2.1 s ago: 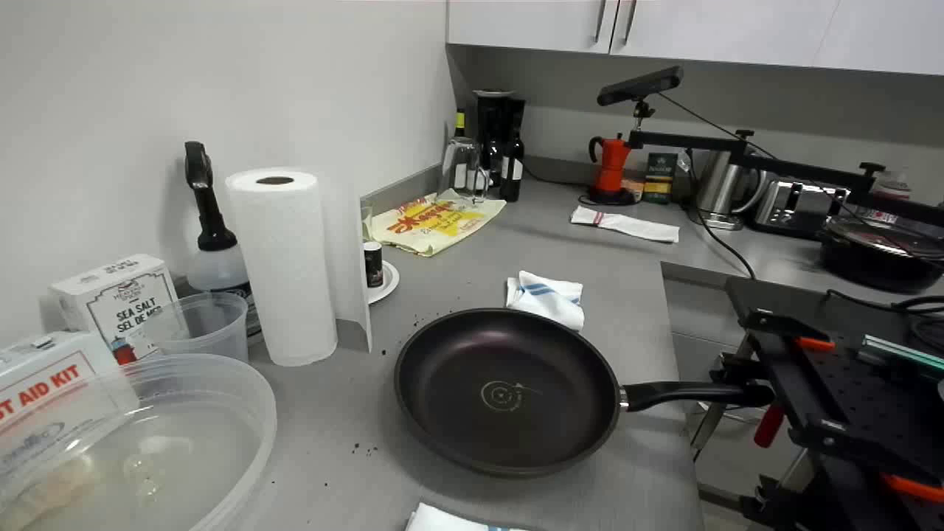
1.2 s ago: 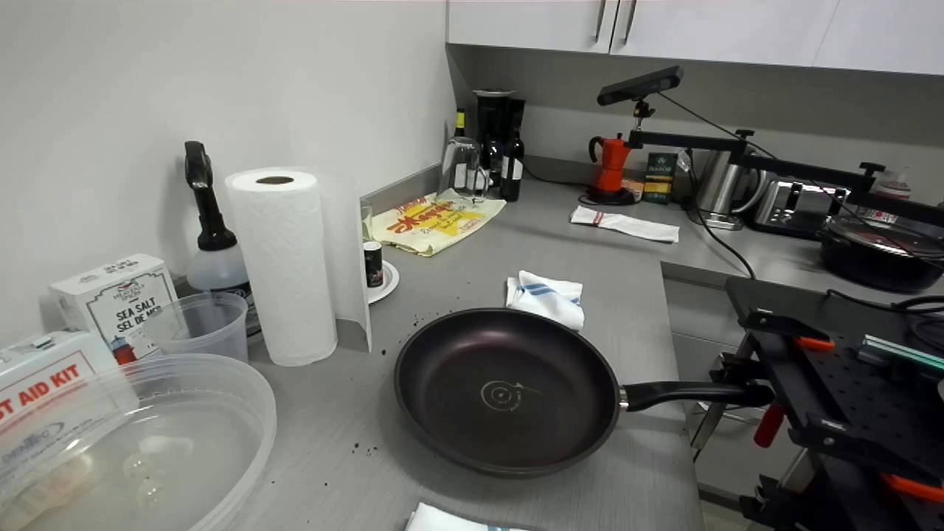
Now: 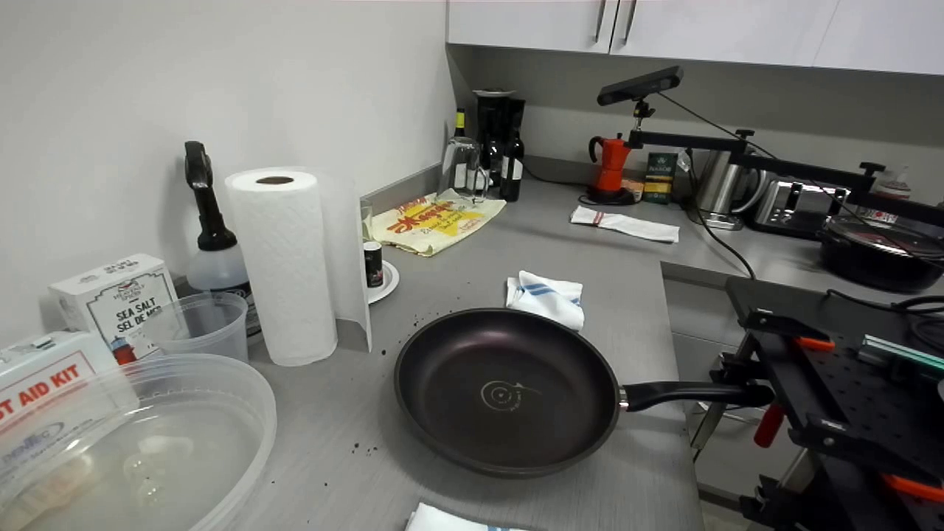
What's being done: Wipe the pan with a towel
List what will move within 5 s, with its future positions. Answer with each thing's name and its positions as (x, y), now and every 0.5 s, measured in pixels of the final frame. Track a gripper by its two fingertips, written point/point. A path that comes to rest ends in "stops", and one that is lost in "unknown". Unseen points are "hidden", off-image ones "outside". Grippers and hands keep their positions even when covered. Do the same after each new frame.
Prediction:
gripper: outside (645, 9)/outside (602, 79)/(580, 77) (566, 139)/(541, 142) (546, 177)/(522, 184) (561, 216)/(538, 228) (559, 250)/(534, 262) (561, 267)/(533, 278) (564, 278)/(533, 288) (566, 291)/(535, 301) (562, 302)/(541, 309)

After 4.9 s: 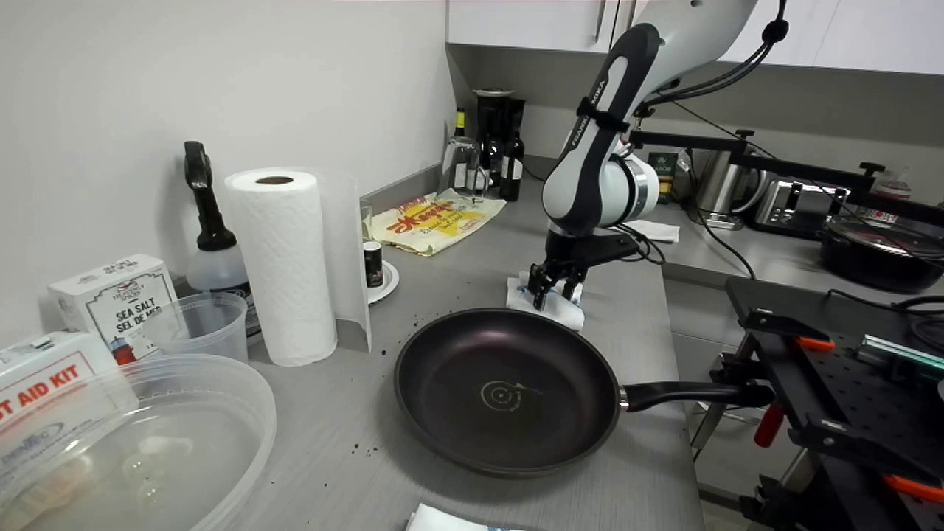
white towel with blue stripes: (546, 301) (545, 301) (538, 290) (523, 267) (518, 249) (522, 277) (524, 302) (527, 327) (526, 344) (517, 337) (509, 331)
gripper: (566, 300)/(540, 309) (555, 304)/(547, 306) (549, 301)/(546, 302) (534, 267)/(530, 268) (530, 246)/(526, 246) (534, 275)/(530, 276) (548, 299)/(545, 302) (551, 311)/(549, 315) (533, 334)/(532, 340) (516, 329)/(514, 335) (519, 324)/(517, 329)

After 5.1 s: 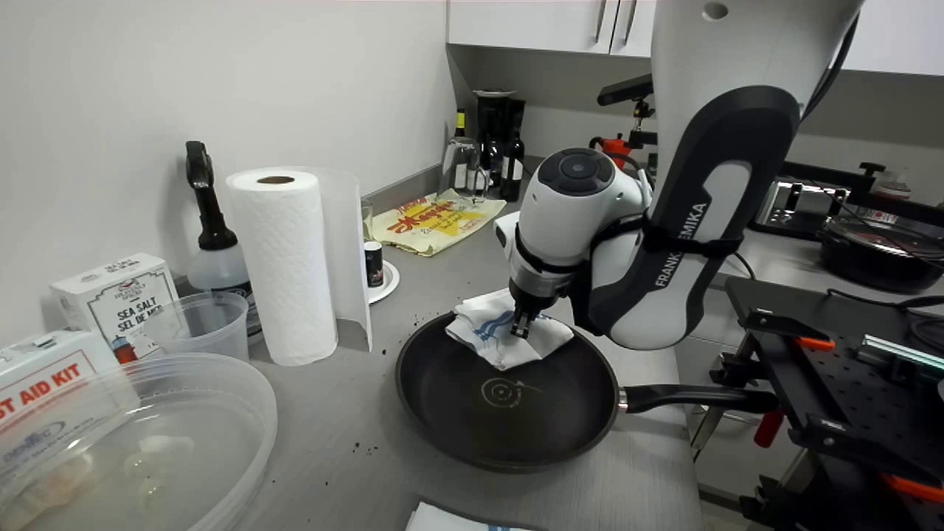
white towel with blue stripes: (507, 330) (500, 340) (493, 370) (501, 403) (509, 434) (501, 460) (476, 414) (489, 287) (505, 209) (513, 212) (521, 242)
black frying pan: (519, 389) (519, 389) (519, 389) (519, 389) (519, 389) (518, 409) stops
gripper: (519, 324)/(518, 330) (510, 339)/(508, 344) (503, 370)/(501, 375) (512, 398)/(509, 403) (521, 438)/(515, 442) (517, 477)/(509, 479) (480, 425)/(472, 426) (501, 283)/(496, 283) (513, 204)/(508, 204) (526, 210)/(522, 211) (530, 245)/(526, 246)

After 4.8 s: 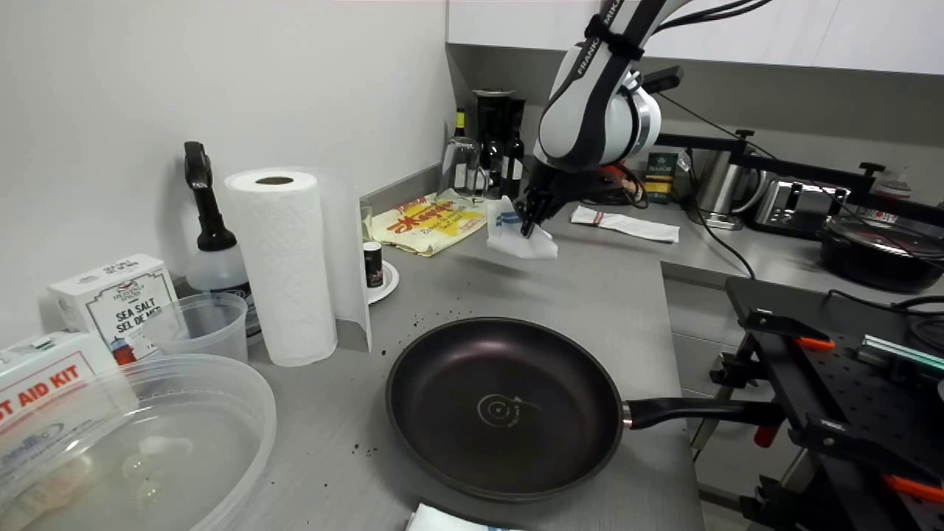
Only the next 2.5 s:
white towel with blue stripes: (519, 233) (523, 256) (529, 271) (535, 282) stops
gripper: (529, 233)/(525, 234) (533, 259)/(529, 260) (537, 271)/(533, 272) (551, 275)/(533, 280) (550, 248)/(515, 256) (552, 198)/(524, 208)

